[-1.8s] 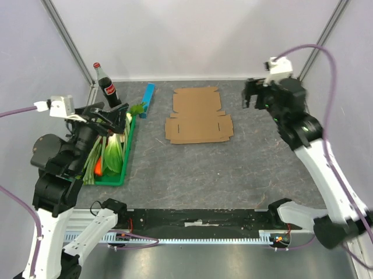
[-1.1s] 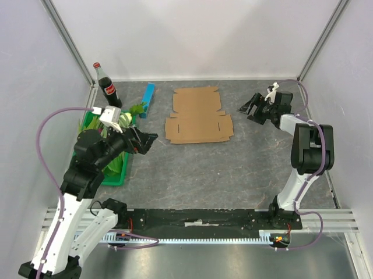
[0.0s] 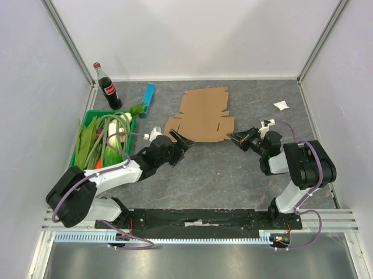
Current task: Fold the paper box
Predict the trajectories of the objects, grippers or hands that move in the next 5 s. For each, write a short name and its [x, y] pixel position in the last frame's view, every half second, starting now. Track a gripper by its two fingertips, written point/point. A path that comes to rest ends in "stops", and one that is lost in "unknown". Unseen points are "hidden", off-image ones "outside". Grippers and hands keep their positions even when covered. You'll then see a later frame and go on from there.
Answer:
brown cardboard box: [202, 116] [203, 121] [197, 124] [194, 129] [201, 144] [207, 137] [209, 152] [209, 154] [207, 154] [207, 154] [208, 150]
robot's left gripper: [184, 155]/[194, 142] [192, 148]/[197, 139] [184, 137]/[184, 137] [172, 142]/[172, 142] [171, 149]/[171, 149] [150, 138]/[167, 145] [147, 137]/[164, 134] [173, 126]/[183, 126] [167, 142]/[177, 138] [170, 141]/[178, 138] [176, 139]/[177, 139]
robot's right gripper: [228, 134]/[228, 134] [225, 140]/[225, 140] [226, 132]/[236, 136] [199, 114]/[207, 99] [187, 118]/[186, 108] [197, 101]/[197, 101] [227, 124]/[227, 124] stops

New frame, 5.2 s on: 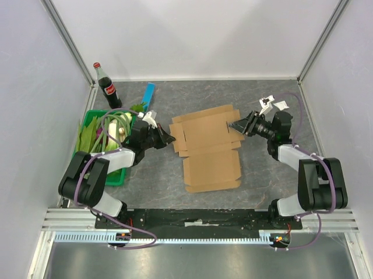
brown cardboard box: [209, 149] [209, 150] [212, 154] [214, 155] [215, 157] [214, 159] [211, 160] [207, 160] [205, 161] [206, 159] [207, 153]
robot's left gripper: [175, 139]/[175, 139] [176, 140]/[176, 140] [178, 140]/[178, 140] [180, 141]/[180, 141] [181, 141]/[181, 141] [181, 141]/[182, 141] [171, 113]/[171, 113] [187, 122]/[187, 122] [193, 126]/[193, 126] [176, 121]/[185, 123] [170, 153]/[179, 154]
robot's right gripper: [229, 124]/[232, 125] [212, 97]/[219, 86] [199, 128]/[200, 121] [200, 128]/[200, 121] [204, 120]/[204, 115] [202, 124]/[202, 124] [201, 123]/[201, 123] [197, 124]/[197, 124] [194, 125]/[194, 125] [198, 122]/[198, 122] [200, 115]/[200, 115]

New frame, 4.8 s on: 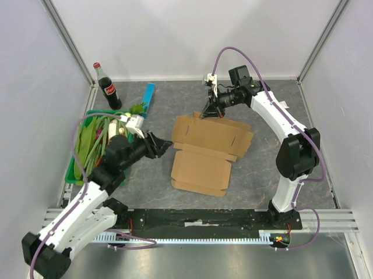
brown cardboard box: [208, 153] [207, 152] [206, 152] [206, 152] [206, 159] [208, 164] [206, 162] [205, 158] [205, 157] [205, 156] [201, 154]
robot's left gripper: [165, 140]/[172, 141] [171, 150]/[179, 150] [173, 141]/[180, 141] [179, 143]/[185, 143] [174, 149]/[183, 149] [171, 141]/[181, 140] [171, 137]/[179, 137] [176, 126]/[181, 127] [182, 124]/[188, 125] [185, 120]/[185, 120] [180, 122]/[180, 122]
robot's right gripper: [201, 117]/[201, 117] [200, 115]/[200, 115] [199, 115]/[199, 115] [199, 114]/[199, 114] [199, 123]/[199, 123] [199, 125]/[199, 125] [197, 130]/[197, 130] [197, 121]/[197, 121] [196, 121]/[196, 121] [195, 123]/[198, 116] [214, 120]/[230, 123]

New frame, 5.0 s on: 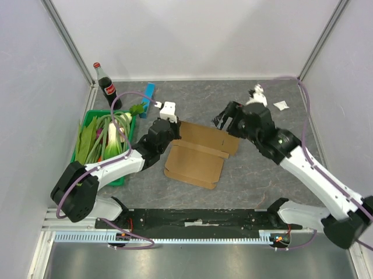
robot's left gripper: [180, 122]/[180, 122] [174, 124]/[174, 124] [173, 124]/[173, 124] [167, 128]/[177, 128] [154, 136]/[160, 134] [165, 138]/[168, 137] [174, 140]/[176, 140] [170, 144]/[172, 143] [169, 131]/[172, 130] [174, 131]/[177, 131] [180, 137]/[183, 137]
robot's right gripper: [213, 119]/[228, 125] [198, 123]/[200, 132] [195, 123]/[195, 126] [196, 128]/[196, 128] [202, 131]/[202, 131] [202, 131]/[202, 131] [202, 130]/[202, 130] stops

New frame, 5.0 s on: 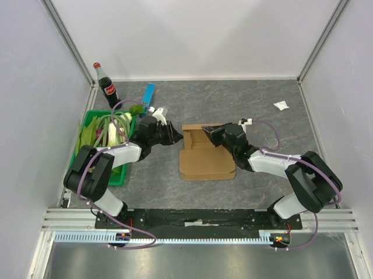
brown cardboard box: [207, 151] [206, 153] [205, 153] [206, 153] [205, 153] [205, 150] [205, 147] [205, 146] [205, 145] [204, 143] [204, 142]
robot's left gripper: [180, 137]/[183, 137] [184, 142]/[188, 143] [178, 138]/[182, 139] [168, 136]/[177, 138] [177, 136]/[184, 139] [179, 134]/[184, 136] [173, 133]/[184, 136] [173, 131]/[181, 134] [182, 129]/[187, 131] [184, 125]/[187, 126] [185, 122]/[185, 122]
robot's right gripper: [203, 128]/[203, 128] [204, 129]/[204, 129] [205, 130]/[205, 130] [204, 131]/[204, 131] [204, 131]/[204, 131] [204, 130]/[204, 130] [203, 128]/[203, 128] [205, 123]/[205, 123] [204, 122]/[204, 122] [205, 121]/[205, 121] [205, 119]/[205, 119]

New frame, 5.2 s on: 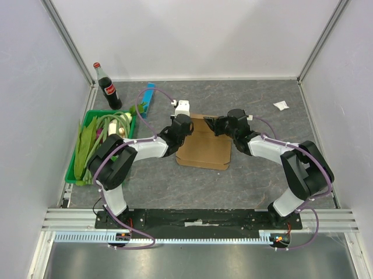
brown cardboard box: [204, 142] [204, 142] [203, 143] [200, 145] [200, 146] [200, 146] [200, 146] [200, 147] [199, 147] [196, 147] [195, 148]
robot's left gripper: [184, 123]/[185, 123] [182, 127]/[183, 127] [184, 128]/[184, 127] [169, 136]/[179, 136] [171, 129]/[182, 130] [159, 127]/[171, 125] [172, 138]/[179, 138] [174, 130]/[180, 131] [177, 129]/[177, 129] [171, 131]/[171, 131] [169, 133]/[169, 133]
robot's right gripper: [205, 119]/[205, 119] [203, 120]/[203, 120] [204, 119]/[204, 119] [200, 123]/[200, 123] [200, 123]/[200, 123] [200, 125]/[200, 125] [200, 125]/[200, 125] [199, 125]/[199, 125] [199, 126]/[202, 131] [217, 128]/[230, 128] [210, 124]/[221, 123]

